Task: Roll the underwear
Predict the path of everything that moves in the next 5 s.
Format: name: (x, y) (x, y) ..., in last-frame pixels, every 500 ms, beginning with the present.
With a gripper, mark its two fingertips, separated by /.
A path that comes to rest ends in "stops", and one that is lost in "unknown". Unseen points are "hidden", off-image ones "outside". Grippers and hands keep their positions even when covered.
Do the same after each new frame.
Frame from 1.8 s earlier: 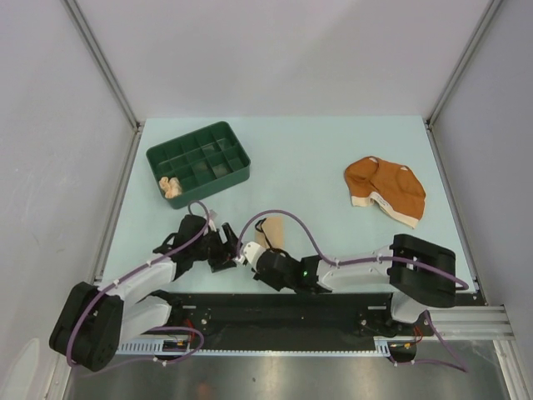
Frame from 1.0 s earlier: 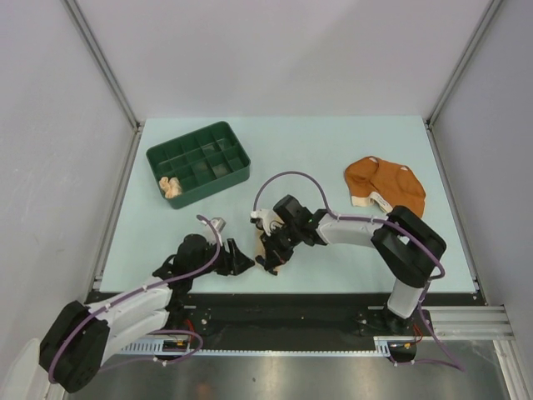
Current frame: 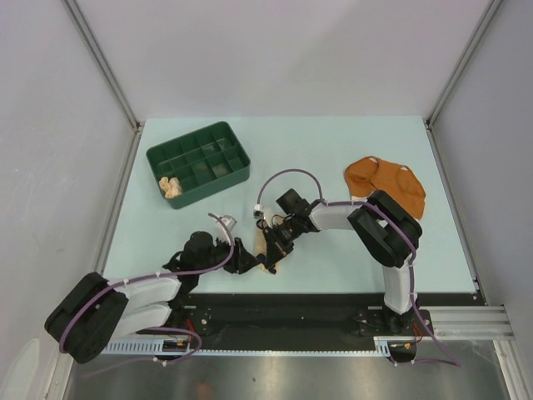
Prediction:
robot's left gripper: (252, 257)/(259, 260) (259, 259)/(261, 259) (257, 257)/(257, 257) (256, 257)/(256, 257) (255, 256)/(255, 256) (248, 256)/(258, 253) (251, 255)/(260, 253) (258, 252)/(258, 252) (256, 261)/(256, 261) (253, 269)/(253, 269) (250, 269)/(250, 269)
robot's right gripper: (266, 266)/(266, 266) (266, 266)/(266, 266) (265, 262)/(271, 256) (265, 262)/(271, 256) (269, 262)/(269, 262) (270, 261)/(270, 261) (270, 261)/(270, 261) (268, 260)/(272, 259) (260, 258)/(270, 247) (248, 287)/(255, 272) (254, 287)/(261, 273)

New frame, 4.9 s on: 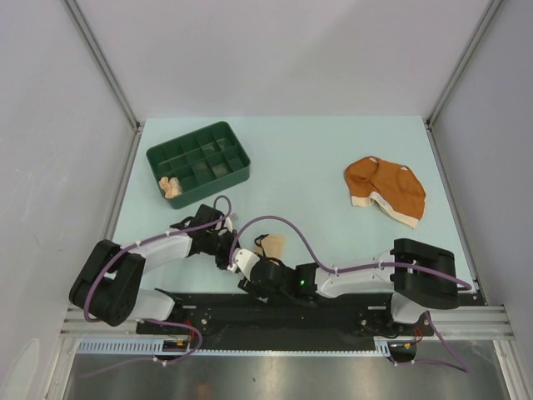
robot's left gripper: (250, 269)/(250, 269) (250, 269)/(250, 269) (238, 262)/(253, 253) (225, 249)/(242, 243) (234, 251)/(248, 249) (243, 258)/(258, 259) (244, 257)/(256, 258) (249, 254)/(253, 255) (250, 253)/(251, 253) (255, 251)/(256, 251) (256, 250)/(257, 250)
robot's right gripper: (252, 287)/(259, 272) (260, 280)/(261, 276) (258, 280)/(258, 279) (259, 276)/(260, 276) (263, 271)/(263, 270) (266, 268)/(266, 268) (265, 268)/(265, 268) (263, 266)/(266, 265) (272, 247)/(286, 240) (255, 265)/(263, 248) (261, 266)/(267, 253)

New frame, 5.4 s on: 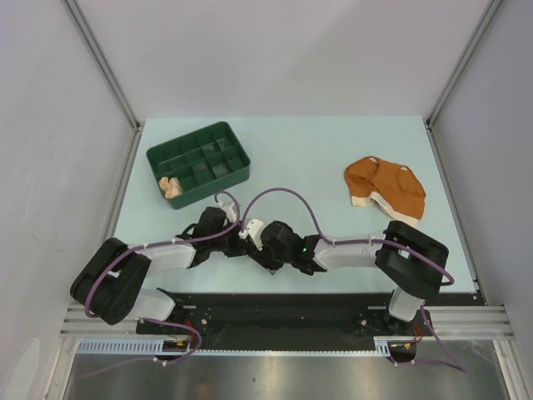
beige underwear with dark trim: (261, 251) (261, 251) (264, 264) (266, 267) (266, 267) (265, 266) (264, 264) (264, 263) stops
robot's left gripper: (255, 250)/(257, 250) (243, 247)/(259, 244) (237, 253)/(254, 253) (245, 262)/(260, 266) (246, 265)/(257, 269) (253, 264)/(255, 264) (253, 263)/(253, 263) (254, 262)/(254, 262) (254, 261)/(254, 261) (241, 260)/(255, 258) (248, 260)/(253, 259)
robot's right gripper: (262, 263)/(269, 250) (266, 256)/(266, 256) (266, 275)/(266, 275) (265, 274)/(265, 274) (264, 274)/(264, 274) (264, 273)/(264, 273) (260, 264)/(270, 259) (264, 263)/(274, 254) (272, 267)/(272, 266) stops

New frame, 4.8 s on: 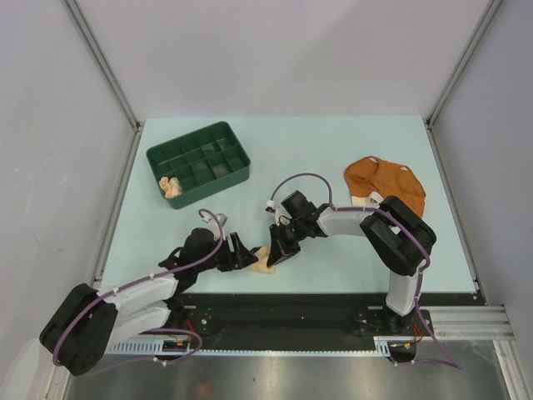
beige underwear with dark trim: (263, 260) (263, 259) (267, 258) (267, 258) (267, 260) (267, 261) (268, 256) (268, 251) (267, 244) (253, 220) (244, 206)
robot's left gripper: (243, 260)/(256, 258) (254, 257)/(255, 257) (257, 256)/(259, 256) (257, 256)/(259, 256) (258, 256)/(259, 256) (258, 256)/(259, 256) (258, 256)/(259, 256) (244, 246)/(261, 243) (228, 225)/(246, 224) (231, 215)/(246, 220) (234, 208)/(243, 213)
robot's right gripper: (269, 265)/(269, 265) (266, 264)/(274, 262) (272, 241)/(286, 235) (265, 247)/(277, 242) (260, 253)/(271, 247) (260, 262)/(268, 254) (266, 259)/(267, 258) (268, 255)/(268, 255) (270, 236)/(270, 236) (254, 208)/(254, 208) (248, 200)/(248, 200)

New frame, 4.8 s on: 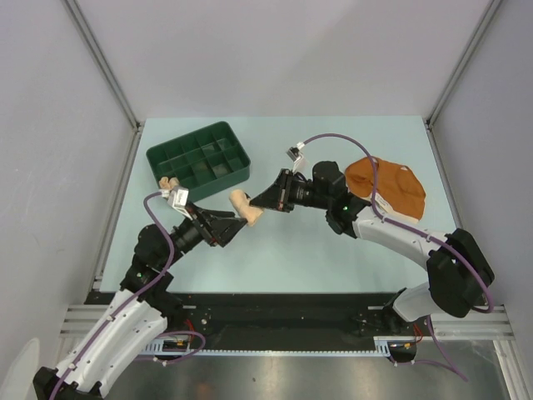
beige underwear with dark trim: (246, 208) (243, 204) (242, 201) (243, 198) (242, 186) (216, 165) (197, 155) (194, 165) (191, 172) (189, 176) (188, 180)
robot's left gripper: (234, 213)/(246, 218) (233, 203)/(241, 209) (235, 199)/(240, 202) (243, 197)/(243, 197) (240, 184)/(240, 184) (203, 162)/(203, 162) (196, 154)/(196, 154) (192, 167)/(192, 167) (189, 172)/(189, 172) (188, 180)/(188, 180) (191, 181)/(191, 181)
robot's right gripper: (251, 203)/(251, 203) (247, 197)/(247, 197) (244, 200)/(244, 200) (247, 196)/(247, 196) (271, 187)/(282, 189) (285, 193)/(301, 192) (290, 194)/(306, 193) (290, 195)/(306, 194) (293, 199)/(309, 198) stops

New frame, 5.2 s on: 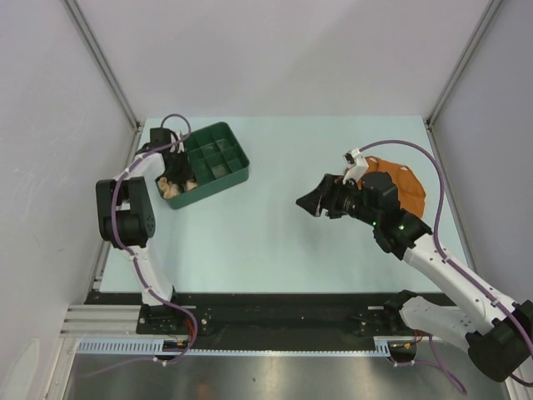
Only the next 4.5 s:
orange underwear with cream waistband: (386, 190) (386, 190) (386, 190) (386, 190) (386, 190) (386, 190) (374, 190) (334, 201) (298, 222) (272, 238)
robot's left gripper: (188, 182)/(194, 180) (173, 170)/(191, 165) (182, 147)/(203, 146) (191, 167)/(211, 165) (192, 166)/(213, 165) (192, 166)/(213, 165) (192, 168)/(214, 166) (193, 190)/(215, 186) (208, 247)/(225, 240) (221, 254)/(235, 246)
robot's right gripper: (298, 201)/(314, 200) (302, 201)/(318, 200) (315, 196)/(335, 198) (347, 206)/(365, 212) (344, 194)/(358, 197) (346, 195)/(358, 198) (350, 197)/(350, 197) (278, 230)/(278, 230) (250, 271)/(250, 271) (248, 276)/(248, 276)

